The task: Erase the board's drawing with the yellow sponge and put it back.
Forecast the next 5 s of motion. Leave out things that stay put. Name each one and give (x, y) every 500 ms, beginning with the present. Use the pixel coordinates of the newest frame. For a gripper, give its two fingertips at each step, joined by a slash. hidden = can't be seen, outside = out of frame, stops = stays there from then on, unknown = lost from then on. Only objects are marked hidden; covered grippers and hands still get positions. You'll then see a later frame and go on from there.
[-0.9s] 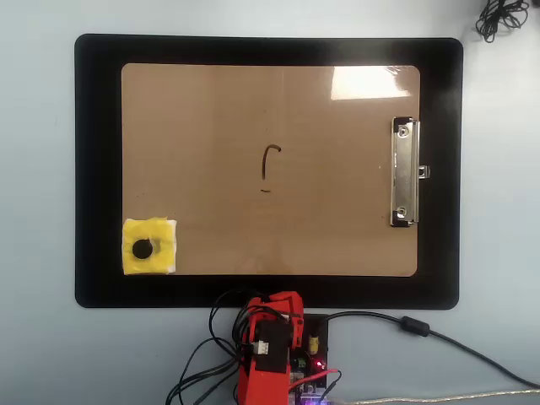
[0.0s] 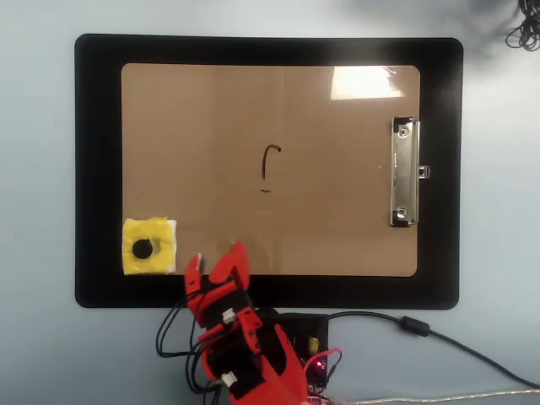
yellow sponge with black knob: (149, 246) (149, 246) (149, 246) (154, 244) (228, 227) (273, 207) (268, 190) (264, 173) (284, 188) (275, 151) (169, 215)
red robot gripper: (199, 255)/(234, 244) (125, 263)/(152, 239) (128, 255)/(151, 233) (136, 247)/(155, 229) (214, 220)/(235, 214) (262, 193)/(283, 194) (258, 176)/(278, 176) (255, 159)/(274, 159) (279, 171)/(296, 173) (270, 128)/(284, 128) (152, 194)/(168, 188)

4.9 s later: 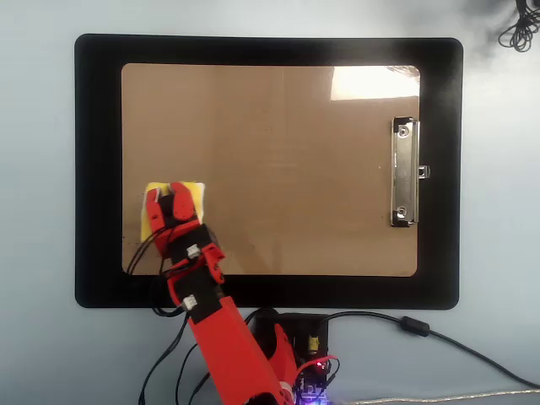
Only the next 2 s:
yellow sponge with black knob: (172, 213) (156, 227) (143, 238) stops
red robot gripper: (157, 190)/(171, 185) (132, 212)/(157, 203) (125, 236)/(157, 224) (188, 267)/(211, 260) (251, 298)/(266, 297)

